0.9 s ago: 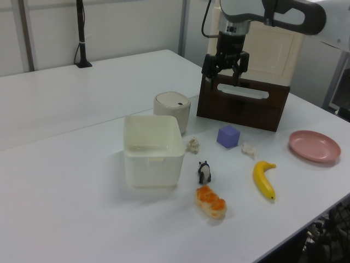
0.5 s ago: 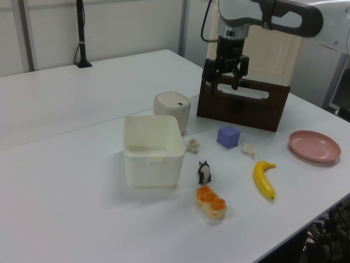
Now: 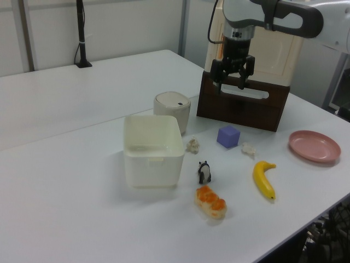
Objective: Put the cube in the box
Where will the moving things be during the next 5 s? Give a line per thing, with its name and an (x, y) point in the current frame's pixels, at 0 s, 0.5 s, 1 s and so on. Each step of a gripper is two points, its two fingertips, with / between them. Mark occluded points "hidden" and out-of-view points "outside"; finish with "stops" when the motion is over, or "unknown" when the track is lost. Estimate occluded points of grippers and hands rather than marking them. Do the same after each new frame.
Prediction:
purple cube: (229, 136) (229, 136) (229, 136) (229, 136) (225, 138) (231, 125) (199, 116) (163, 113) (141, 149) (138, 153) (138, 153)
gripper: (240, 89)/(218, 93) (245, 96)/(225, 101) (244, 111)/(227, 117) (241, 125)/(227, 132) (228, 133)/(217, 140) (232, 124)/(225, 130) (202, 111)/(192, 116) (164, 106)/(152, 110) (162, 114)/(141, 120) (188, 98)/(167, 104) (237, 81)/(214, 86)

